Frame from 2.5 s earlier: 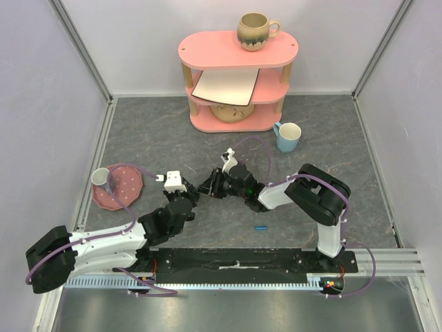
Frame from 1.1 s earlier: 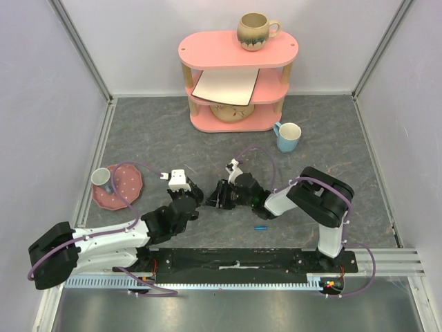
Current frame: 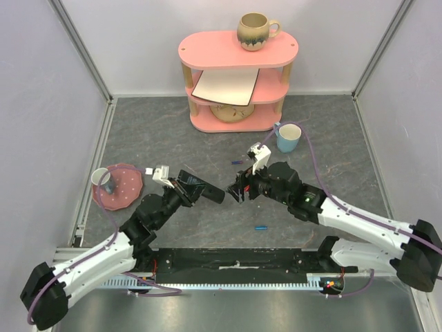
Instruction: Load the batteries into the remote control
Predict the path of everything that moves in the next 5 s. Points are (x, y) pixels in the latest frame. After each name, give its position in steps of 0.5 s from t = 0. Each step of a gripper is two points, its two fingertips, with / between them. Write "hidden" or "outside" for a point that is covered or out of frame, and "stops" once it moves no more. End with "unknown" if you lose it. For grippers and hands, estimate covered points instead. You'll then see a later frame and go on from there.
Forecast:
black remote control: (202, 187) (212, 194) (215, 200) (212, 201) (212, 190) (206, 188) (200, 192) stops
black battery cover: (216, 196) (228, 207) (231, 215) (228, 214) (225, 203) (216, 201) (207, 203) (205, 199) stops
robot's left gripper: (204, 183)/(205, 183) (221, 191)/(221, 192) (220, 199)/(219, 201) (219, 199)/(218, 202) (220, 188)/(220, 190) (206, 186)/(208, 186) (201, 187)/(203, 187) stops
robot's right gripper: (226, 188)/(240, 178) (247, 179)/(263, 168) (251, 179)/(267, 169) (250, 179)/(267, 170) (249, 177)/(267, 170) (237, 180)/(257, 176) (221, 187)/(236, 184) (211, 194)/(224, 193) (206, 192)/(218, 192) (206, 190)/(218, 192) (207, 189)/(218, 191)

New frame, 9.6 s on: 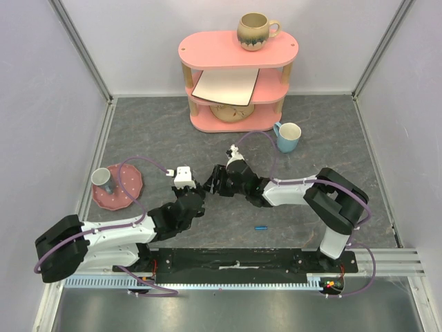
robot's right gripper: (203, 188)/(213, 189) (202, 188)/(209, 188) (203, 188)/(203, 188) (203, 188)/(203, 188) (202, 189)/(202, 189) (203, 189)/(203, 189) (204, 189)/(204, 189) (205, 190)/(205, 190) (207, 190)/(207, 190) (210, 190)/(210, 190) (212, 191)/(212, 191)

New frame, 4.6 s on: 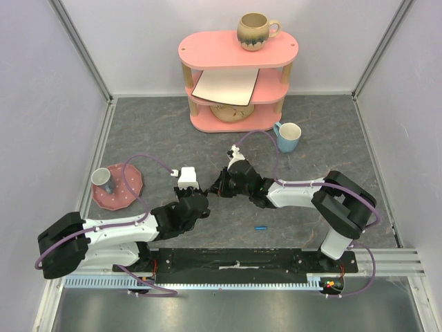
black remote control: (194, 190) (193, 190) (193, 190) (193, 190) (193, 192) (190, 193) (184, 195) (182, 196) (187, 194) (205, 185) (215, 190)
black battery cover: (203, 194) (205, 195) (208, 196) (211, 198) (215, 201) (215, 203) (215, 203) (215, 203) (215, 203) (215, 203) hidden
robot's left gripper: (195, 185)/(198, 184) (194, 186)/(197, 186) (195, 186)/(197, 186) (196, 186)/(198, 186) (195, 188)/(197, 188) (193, 190)/(196, 189) (183, 192)/(186, 191) (182, 194)/(185, 193) (184, 190)/(186, 190) (211, 183)/(213, 183) (225, 189)/(225, 190)
robot's right gripper: (210, 190)/(210, 190) (212, 191)/(212, 191) (217, 194)/(217, 194) (220, 196)/(220, 196) (220, 196)/(226, 196) (222, 196)/(229, 194) (226, 201)/(234, 198) (221, 200)/(229, 197) (222, 188)/(232, 185) (241, 177)/(256, 173) (259, 169)/(274, 167)

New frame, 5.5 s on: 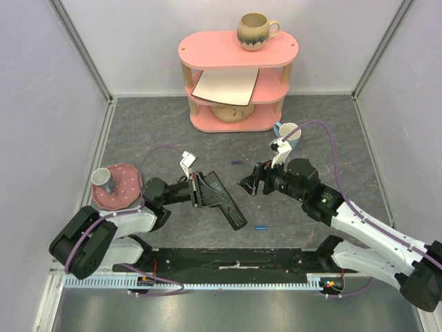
black remote control: (224, 201) (224, 195) (220, 193) (221, 190) (220, 187) (219, 185) (219, 186) (211, 188) (202, 191) (196, 196) (195, 198)
robot's left gripper: (229, 198)/(229, 198) (228, 192)/(228, 193) (225, 190)/(225, 191) (227, 187)/(227, 188) (227, 187)/(227, 187) (225, 176)/(225, 177) (226, 177)/(226, 177) (219, 178)/(219, 179) (206, 182)/(207, 182) (199, 187)/(201, 187) (200, 189)/(201, 189)
robot's right gripper: (238, 182)/(252, 175) (233, 196)/(244, 189) (231, 199)/(239, 190) (229, 208)/(233, 202) (229, 208)/(230, 206) (225, 203)/(225, 202) (223, 204)/(223, 203) (223, 197)/(231, 186) (248, 181)/(263, 178) (229, 162)/(245, 158) (231, 163)/(247, 159)

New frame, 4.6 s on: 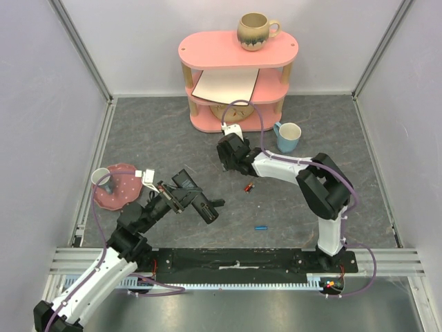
black remote control: (195, 196) (195, 198) (196, 198) (197, 199) (202, 199) (206, 201) (207, 203) stops
robot's left gripper: (199, 187)/(201, 188) (200, 189)/(201, 190) (200, 190)/(202, 190) (200, 190)/(202, 190) (208, 193)/(209, 194) (212, 192)/(213, 193) (214, 197)/(214, 198) (213, 197)/(213, 198) stops
robot's right gripper: (228, 162)/(244, 157) (232, 164)/(247, 159) (231, 162)/(244, 160) (233, 161)/(242, 160) (248, 163)/(258, 162) (260, 182)/(270, 181) (264, 188)/(274, 187) (262, 183)/(272, 182) (262, 183)/(271, 188) (265, 182)/(273, 188) (260, 175)/(275, 182)

